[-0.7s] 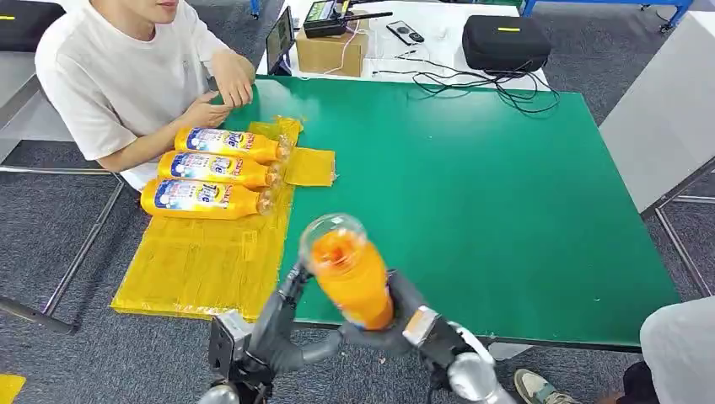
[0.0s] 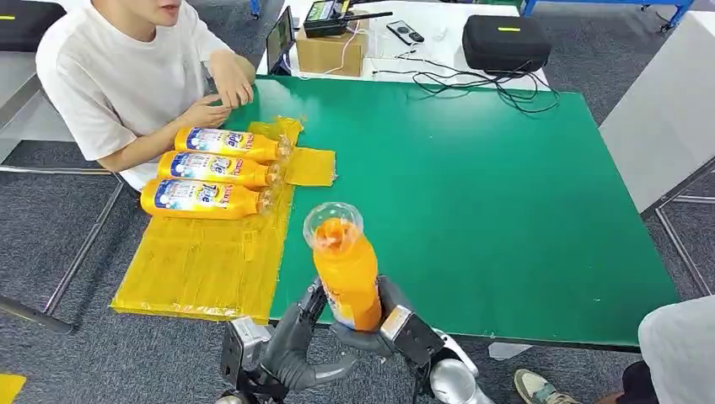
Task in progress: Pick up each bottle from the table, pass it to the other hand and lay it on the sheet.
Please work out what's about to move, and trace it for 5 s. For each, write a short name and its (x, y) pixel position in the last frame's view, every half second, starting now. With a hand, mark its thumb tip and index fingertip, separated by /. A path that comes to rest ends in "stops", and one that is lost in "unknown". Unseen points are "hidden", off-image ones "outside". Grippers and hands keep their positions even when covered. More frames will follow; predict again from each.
orange detergent bottle: (345, 273) (339, 285) (332, 297) (325, 301) (319, 305) (315, 302) (311, 298) (305, 299) (301, 304) (294, 300) (284, 272)
left robot hand: (353, 360)/(321, 282) (342, 363)/(312, 289) (332, 366)/(304, 296) (328, 346)/(296, 289) (325, 326)/(289, 283) (330, 325)/(292, 277) (333, 327)/(303, 264) (329, 325)/(311, 263) (324, 324)/(312, 273) (318, 319)/(299, 271) (287, 298)/(284, 244)
right robot hand: (334, 328)/(369, 279) (328, 337)/(362, 288) (323, 346)/(355, 297) (323, 349)/(347, 297) (323, 351)/(338, 298) (318, 353)/(335, 299) (310, 354)/(331, 299) (303, 354)/(325, 289) (299, 353)/(317, 272) (305, 348)/(312, 270) (332, 329)/(337, 266)

